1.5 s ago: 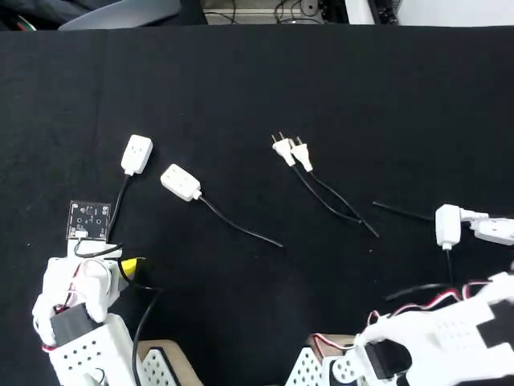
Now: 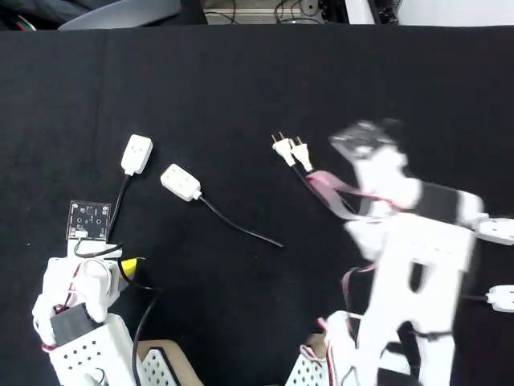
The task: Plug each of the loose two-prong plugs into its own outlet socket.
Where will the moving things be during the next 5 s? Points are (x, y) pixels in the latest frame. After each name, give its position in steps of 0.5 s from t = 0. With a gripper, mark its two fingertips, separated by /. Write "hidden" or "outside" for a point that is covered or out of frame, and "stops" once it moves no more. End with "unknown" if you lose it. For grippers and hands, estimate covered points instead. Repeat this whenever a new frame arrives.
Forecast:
white two-prong plug with black cord: (285, 153) hidden hidden hidden hidden (238, 212) (239, 211) (239, 211) (239, 211) (239, 211) (239, 216)
right gripper: (376, 225)/(385, 222) (330, 194)/(342, 189) (285, 162)/(299, 156) (271, 184)/(280, 176) (257, 206)/(261, 196) (247, 216)/(251, 203) (249, 216)/(256, 200) (249, 215)/(263, 204) (242, 200)/(261, 211) (240, 201)/(255, 217) (237, 207)/(251, 223)

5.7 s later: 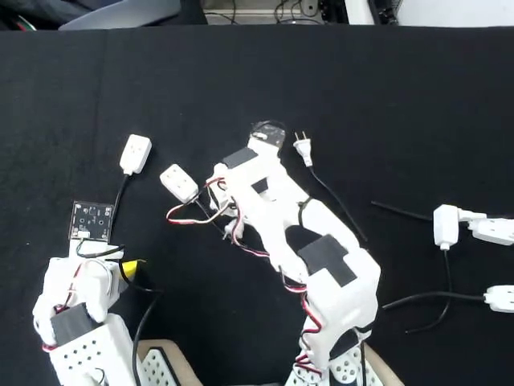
white two-prong plug with black cord: (235, 228) (240, 231) (245, 234) (248, 236) (248, 236) (248, 236) (245, 241) (243, 243) (247, 250) (243, 236) (226, 194)
left gripper: (145, 261)/(138, 264) (145, 261)/(138, 264) (145, 261)/(138, 264) (145, 261)/(138, 264) (145, 261)/(138, 264) (145, 261)/(138, 264) (145, 261)/(138, 264) (145, 261)/(138, 264) (145, 261)/(138, 264) (155, 261)/(149, 265) (199, 267)/(195, 270)
right gripper: (232, 220)/(247, 231) (238, 222)/(254, 225) (244, 223)/(262, 219) (247, 226)/(266, 217) (244, 230)/(264, 222) (242, 232)/(262, 226) (238, 240)/(255, 234) (237, 244)/(251, 239) (240, 249)/(254, 243) (236, 238)/(250, 232) (214, 198)/(231, 191)

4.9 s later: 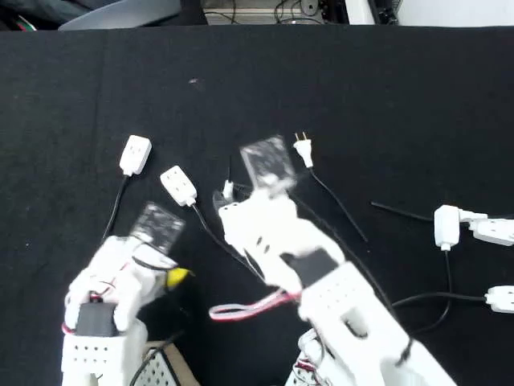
white two-prong plug with black cord: (228, 191) (216, 207) (213, 220) (210, 222) hidden hidden hidden hidden hidden hidden hidden
white outlet socket with black cord: (179, 187) (179, 187) (179, 187) (179, 187) (179, 187) (179, 187) (179, 187) (170, 195) (166, 200) (179, 193) (177, 200)
left gripper: (194, 273)/(188, 276) (222, 242)/(221, 248) (217, 224)/(217, 231) (215, 224)/(215, 231) (207, 204)/(191, 217) (199, 184)/(167, 202) (191, 163)/(142, 188) (182, 174)/(144, 193) (180, 181)/(150, 194) (199, 177)/(170, 186) (188, 184)/(167, 192)
right gripper: (218, 195)/(234, 187) (202, 209)/(222, 203) (203, 217)/(215, 211) (202, 224)/(215, 216) (233, 213)/(246, 206) (264, 202)/(276, 196) (295, 191)/(307, 187) stops

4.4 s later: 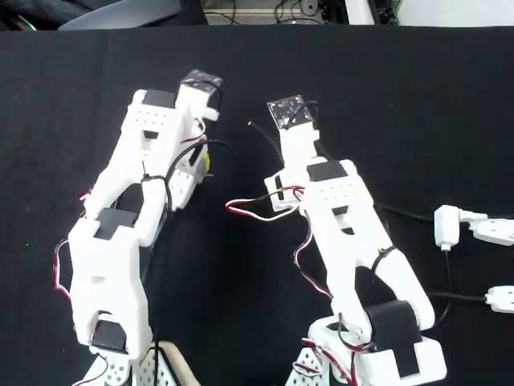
white outlet socket with black cord: (180, 191) (177, 198) (175, 205) stops
left gripper: (202, 176)/(171, 185) (190, 182)/(167, 191) (179, 189)/(164, 197) (144, 224)/(136, 232) (124, 252)/(118, 258) (114, 257)/(108, 262) (98, 259)/(92, 262) stops
right gripper: (295, 191)/(307, 187) (295, 193)/(307, 188) (295, 194)/(307, 189) (261, 207)/(273, 200) (214, 201)/(225, 193) (187, 193)/(197, 185) (167, 196)/(177, 188) (171, 204)/(181, 196) (175, 200)/(185, 192) (177, 197)/(187, 189) (178, 193)/(189, 185)

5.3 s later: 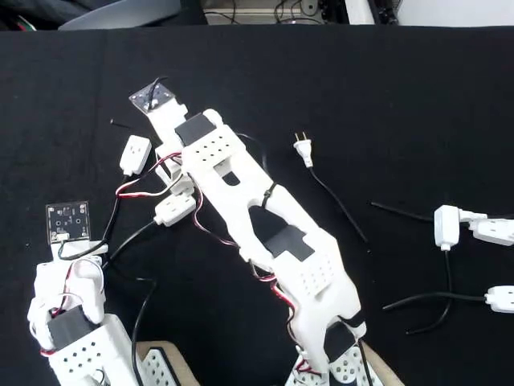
white outlet socket with black cord: (173, 208) (177, 212) (180, 216) (198, 228) (245, 233) (245, 233) (245, 233) (245, 233) (246, 234) stops
right gripper: (179, 191)/(190, 183) (182, 198)/(192, 190) (184, 204)/(194, 196) (204, 217)/(214, 209) (320, 219)/(333, 216) (414, 241)/(425, 245) (281, 225)/(293, 218) (256, 226)/(268, 218) (257, 223)/(269, 216) (257, 224)/(268, 216) (255, 228)/(266, 220)

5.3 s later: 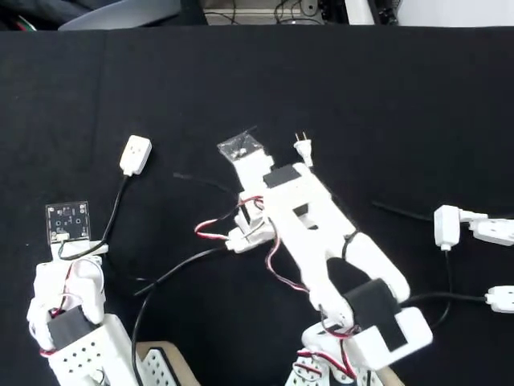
white outlet socket with black cord: (248, 237) (246, 237) (246, 237) (244, 239) (242, 240) (241, 240) (240, 240) (260, 240) (307, 239) hidden hidden
right gripper: (253, 230)/(264, 223) (238, 233)/(249, 225) (236, 232)/(247, 224) (235, 235)/(246, 227) (234, 238)/(245, 230) (231, 239)/(242, 231) (231, 238)/(243, 230) (254, 236)/(265, 229) (304, 231)/(316, 226) outside outside

